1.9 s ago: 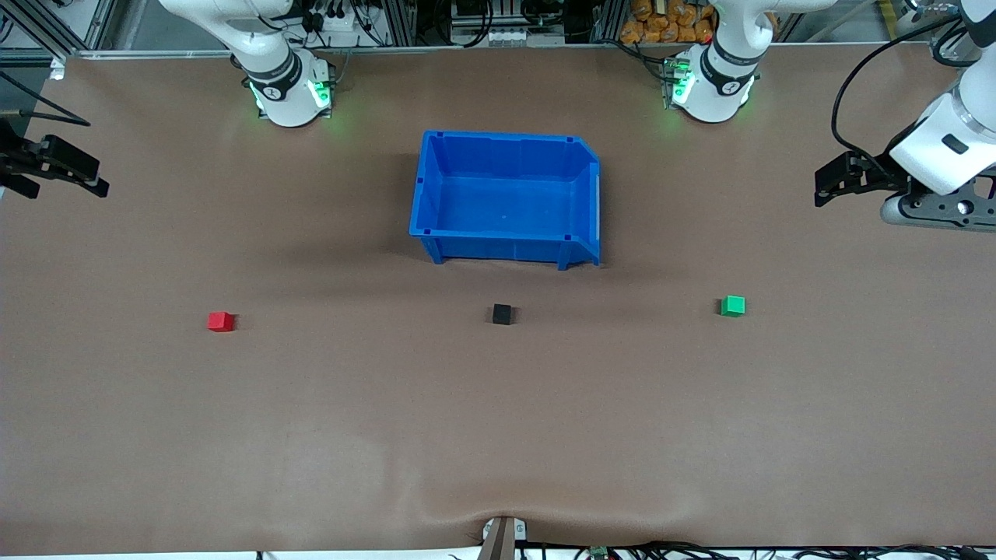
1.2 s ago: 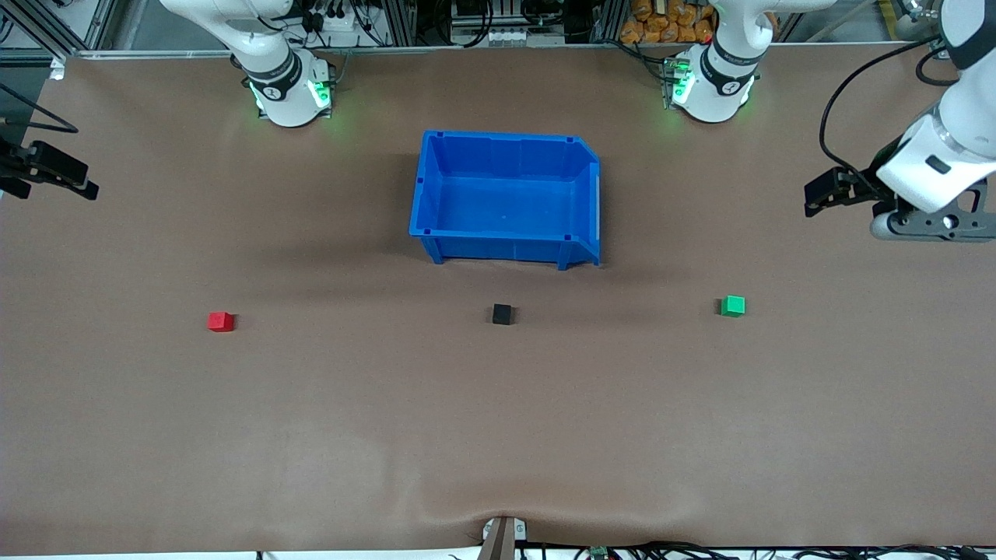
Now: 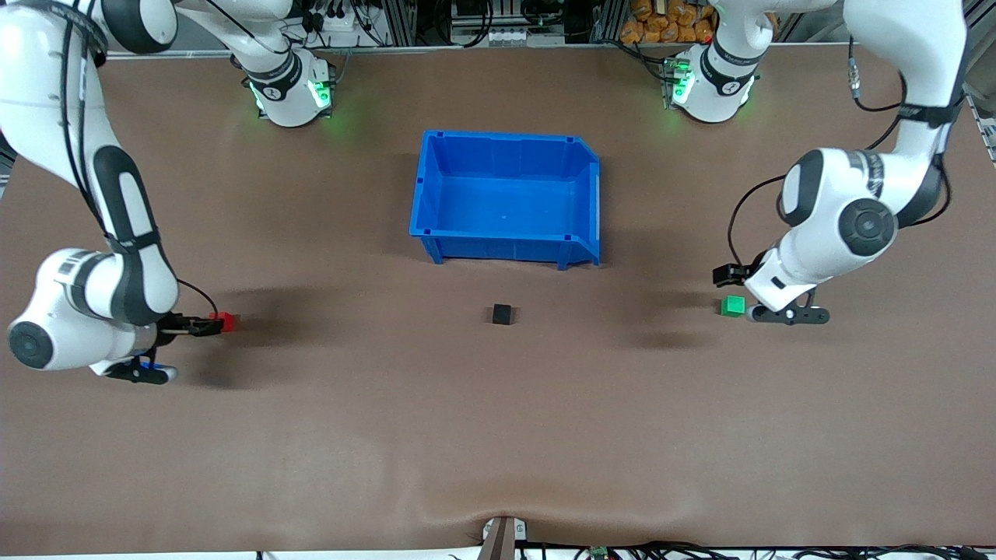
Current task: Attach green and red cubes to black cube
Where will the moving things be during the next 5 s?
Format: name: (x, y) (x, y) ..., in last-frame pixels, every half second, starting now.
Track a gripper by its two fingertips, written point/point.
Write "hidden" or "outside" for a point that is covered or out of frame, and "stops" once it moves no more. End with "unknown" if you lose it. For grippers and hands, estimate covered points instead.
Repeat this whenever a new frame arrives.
red cube: (221, 322) (221, 322) (227, 321) (286, 331) (386, 345) (442, 337) (466, 325) (475, 318) (482, 317) stops
green cube: (733, 306) (733, 306) (732, 308) (731, 309) hidden (722, 319) (705, 329) (660, 342) (608, 332) (570, 319) (549, 313)
robot's left gripper: (721, 287)/(766, 288) (716, 300)/(758, 301) (715, 306)/(756, 308) (724, 309)/(765, 311) (721, 312)/(750, 314) (725, 321)/(742, 321) (710, 339)/(726, 330) (664, 358)/(671, 341) (616, 344)/(619, 326) (575, 320)/(577, 304) (554, 318)/(557, 302)
robot's right gripper: (182, 318)/(220, 323) (212, 327)/(238, 329) (221, 324)/(236, 326) (272, 330)/(283, 341) (390, 343)/(395, 360) (442, 336)/(445, 354) (465, 312)/(468, 329) (473, 311)/(475, 328) (473, 306)/(476, 334) (446, 326)/(450, 366) (335, 374)/(352, 412)

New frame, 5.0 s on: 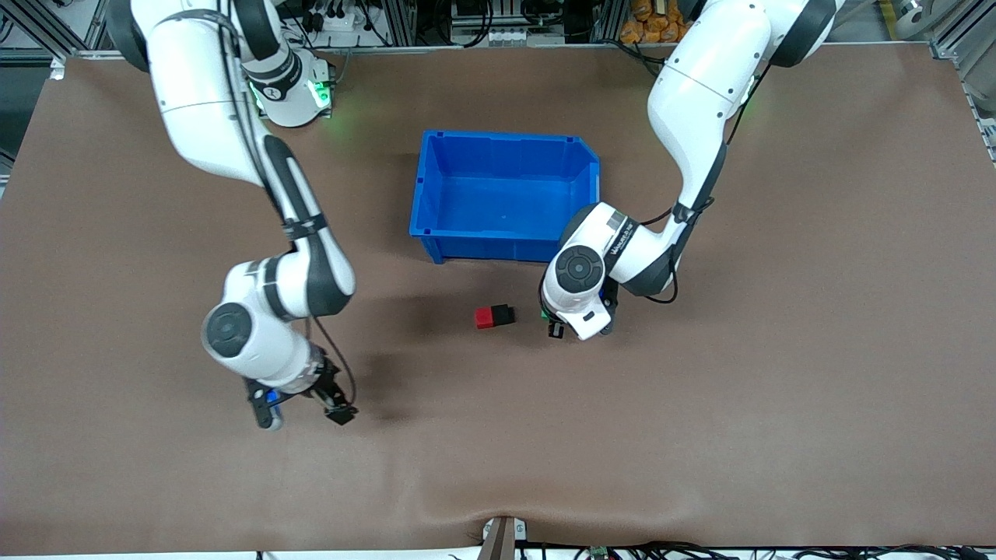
green cube: (549, 313) (535, 303) (526, 302) (518, 305) stops
robot's left gripper: (554, 318)/(557, 302) (541, 306)/(543, 289) (531, 304)/(533, 288) (522, 315)/(523, 299) (523, 317)/(524, 300) (530, 334)/(532, 295) (601, 354)/(615, 311) (695, 332)/(727, 293) (772, 275)/(825, 257) (806, 214)/(870, 214) (818, 189)/(883, 194)
robot's right gripper: (334, 374)/(351, 412) (229, 351)/(261, 380) (95, 266)/(142, 280) (66, 181)/(123, 190) (52, 192)/(112, 199) (49, 193)/(111, 196) (43, 193)/(106, 197) (46, 193)/(110, 196) stops

